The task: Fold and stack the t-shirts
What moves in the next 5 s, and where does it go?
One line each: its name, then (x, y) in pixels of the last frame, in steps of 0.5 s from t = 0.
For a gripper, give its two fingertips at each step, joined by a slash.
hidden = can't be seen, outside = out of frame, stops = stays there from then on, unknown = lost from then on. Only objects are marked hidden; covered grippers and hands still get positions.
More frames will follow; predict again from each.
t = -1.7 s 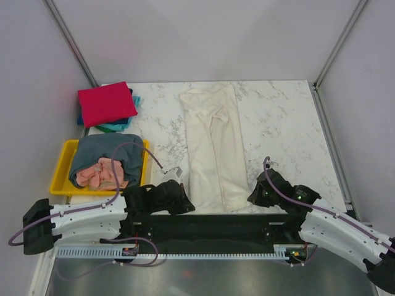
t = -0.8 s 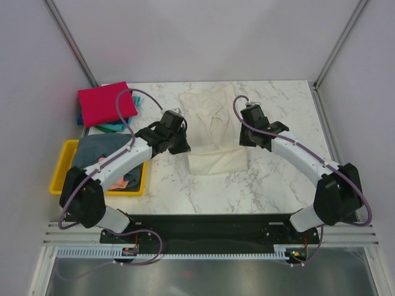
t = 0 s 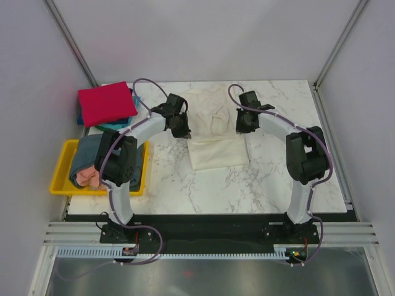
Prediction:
cream t-shirt: (215, 126) (215, 125) (215, 125) (215, 125) (215, 125) (215, 125) (214, 126) (213, 144) (213, 155) stops
robot's left gripper: (190, 137)/(190, 137) (190, 129)/(194, 127) (180, 115)/(186, 112) (187, 164)/(193, 162) (194, 168)/(200, 166) (196, 165)/(199, 164) (200, 165)/(200, 165) (201, 178)/(201, 178) (196, 192)/(196, 192) (194, 174)/(194, 174) (186, 148)/(186, 148)
robot's right gripper: (239, 132)/(239, 132) (233, 118)/(244, 120) (243, 114)/(256, 119) (241, 156)/(252, 161) (242, 157)/(248, 159) (244, 158)/(246, 158) (245, 159)/(245, 159) (255, 160)/(255, 160) (259, 170)/(259, 170) (254, 152)/(254, 152) (242, 127)/(242, 127)

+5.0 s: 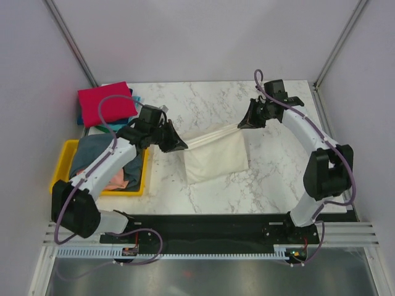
cream t-shirt: (215, 154) (215, 148) (211, 144) (209, 143) (209, 143) (202, 139) (167, 118) (142, 109) (134, 105) (126, 90) (123, 93)
robot's left gripper: (186, 147)/(186, 147) (183, 139)/(183, 139) (170, 139)/(179, 133) (163, 140)/(175, 134) (172, 148)/(184, 142) (180, 137)/(180, 137) (158, 99)/(158, 99) (133, 89)/(133, 89) (124, 85)/(124, 85) (114, 70)/(114, 70) (110, 70)/(110, 70)
robot's right gripper: (241, 126)/(241, 126) (231, 116)/(231, 116) (220, 103)/(229, 108) (239, 107)/(251, 113) (231, 156)/(243, 160) (230, 154)/(241, 157) stops

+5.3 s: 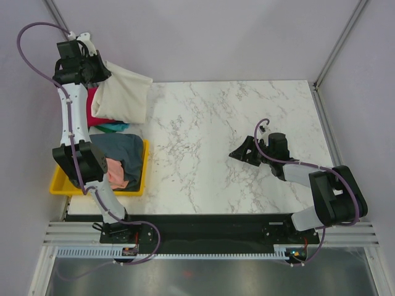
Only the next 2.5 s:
cream t-shirt: (122, 95) (118, 98) (111, 98) stops
robot's left gripper: (109, 74)/(109, 74) (102, 73)/(102, 73) (88, 83)/(88, 83) (71, 84)/(83, 79) (72, 65)/(87, 59) (133, 97)/(146, 93)

